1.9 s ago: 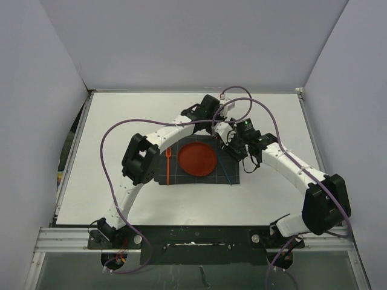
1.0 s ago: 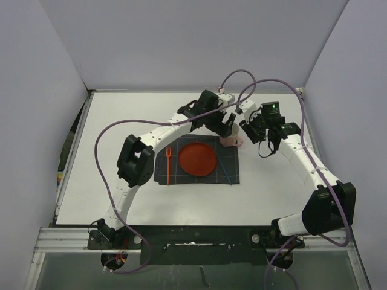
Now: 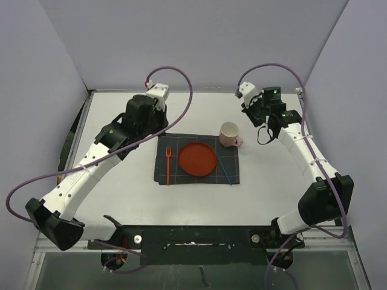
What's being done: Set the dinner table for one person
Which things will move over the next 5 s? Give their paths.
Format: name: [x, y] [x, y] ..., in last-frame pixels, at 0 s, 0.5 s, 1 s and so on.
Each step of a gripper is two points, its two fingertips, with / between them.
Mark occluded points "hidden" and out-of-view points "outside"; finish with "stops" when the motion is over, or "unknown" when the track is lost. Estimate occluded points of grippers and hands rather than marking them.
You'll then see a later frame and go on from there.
robot's left gripper: [168, 122]/[168, 122] [150, 159]/[156, 159] [147, 164]/[152, 163] [148, 165]/[153, 164] [147, 165]/[153, 164] [148, 165]/[155, 164] [149, 165]/[156, 164] [153, 161]/[159, 161] stops
robot's right gripper: [248, 117]/[248, 117] [219, 150]/[229, 132] [222, 171]/[226, 162] [221, 171]/[224, 163] [220, 171]/[223, 166] [222, 169]/[223, 167] [222, 169]/[222, 167] [228, 162]/[228, 162] [223, 169]/[228, 163] [221, 173]/[226, 168] [221, 171]/[224, 167]

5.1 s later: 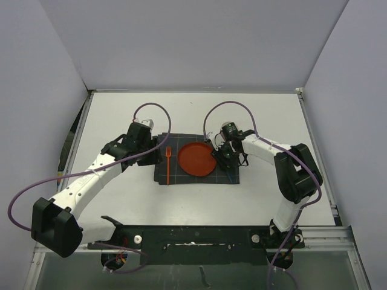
blue knife: [225, 167] [225, 167] [225, 167] [225, 167] [227, 167] [230, 166] [235, 164] [238, 162] [232, 166] [227, 171] [228, 172]
robot's left gripper: [155, 161]/[162, 160] [154, 166]/[161, 165] [155, 166]/[161, 165] [153, 168]/[159, 167] [152, 169]/[159, 168] [153, 168]/[159, 167] [152, 168]/[159, 167] [153, 167]/[159, 166] [155, 167]/[161, 166] [152, 171]/[158, 169] [149, 172]/[155, 170]
robot's right gripper: [221, 171]/[224, 168] [221, 167]/[223, 165] [221, 169]/[225, 163] [219, 170]/[222, 166] [220, 169]/[220, 167] [224, 167]/[224, 167] [228, 167]/[228, 167] [237, 159]/[237, 159] [227, 169]/[228, 169] [225, 177]/[225, 177] [234, 166]/[234, 166]

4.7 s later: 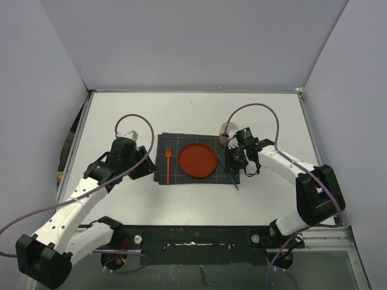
robot's left gripper: [150, 171]/[156, 169] [149, 173]/[155, 171] [149, 176]/[155, 174] [147, 177]/[153, 175] [145, 180]/[151, 177] [148, 181]/[154, 179] [163, 174]/[170, 175] [149, 171]/[157, 170] [148, 175]/[156, 175] [149, 176]/[156, 176] [149, 178]/[155, 178]
robot's right gripper: [226, 173]/[226, 172] [235, 165]/[236, 165] [235, 167]/[235, 167] [229, 169]/[229, 169] [225, 168]/[231, 166] [225, 164]/[229, 161] [226, 174]/[230, 167] [222, 175]/[225, 168] [219, 171]/[221, 165] [218, 172]/[221, 168] [219, 163]/[219, 163]

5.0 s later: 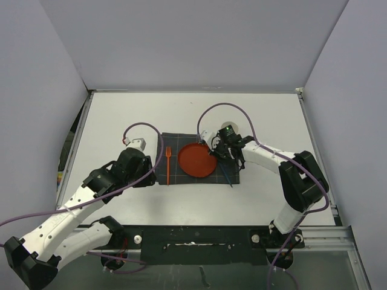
blue knife: [224, 171] [224, 171] [224, 171] [224, 171] [228, 169] [231, 167] [232, 162] [234, 160] [235, 170] [232, 166] [230, 163]
robot's right gripper: [218, 163]/[218, 163] [218, 166]/[219, 164] [218, 169]/[219, 167] [218, 169]/[220, 167] [219, 170]/[220, 169] [223, 167]/[223, 166] [229, 163]/[229, 163] [227, 160]/[227, 160] [230, 171]/[230, 171] [224, 163]/[224, 162] [223, 160]/[225, 158]

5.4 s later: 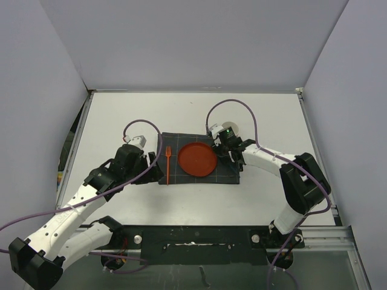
robot's left gripper: [150, 176]/[163, 174] [154, 153]/[173, 152] [147, 151]/[167, 149] [145, 154]/[165, 152] [148, 156]/[168, 155] [150, 160]/[170, 158] [149, 163]/[169, 161] [140, 166]/[162, 165] [133, 176]/[155, 175] [138, 175]/[160, 177] [142, 176]/[162, 180]
robot's right gripper: [222, 161]/[227, 157] [232, 116]/[239, 113] [249, 156]/[255, 153] [256, 147]/[258, 146] [258, 149]/[264, 148] [255, 153]/[262, 152] [249, 154]/[267, 150] stops

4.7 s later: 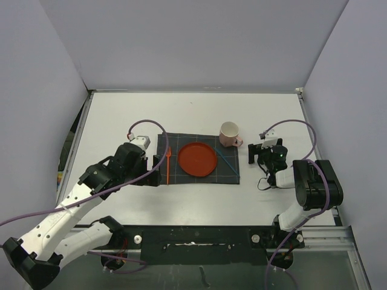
robot's left gripper: [140, 176]/[161, 178] [141, 177]/[162, 180] [138, 175]/[159, 179] [137, 179]/[157, 181] [135, 180]/[156, 181] [137, 180]/[157, 182] [138, 180]/[158, 182] [139, 177]/[159, 179] [154, 138]/[168, 137] [171, 135]/[171, 135] [173, 137]/[173, 137]
robot's right gripper: [250, 154]/[268, 150] [253, 151]/[272, 148] [240, 125]/[264, 120] [224, 152]/[245, 144] [224, 167]/[234, 160] [219, 168]/[229, 161] [219, 167]/[226, 161] [226, 172]/[234, 166] [225, 172]/[233, 166] [223, 171]/[231, 165] [221, 172]/[232, 165]

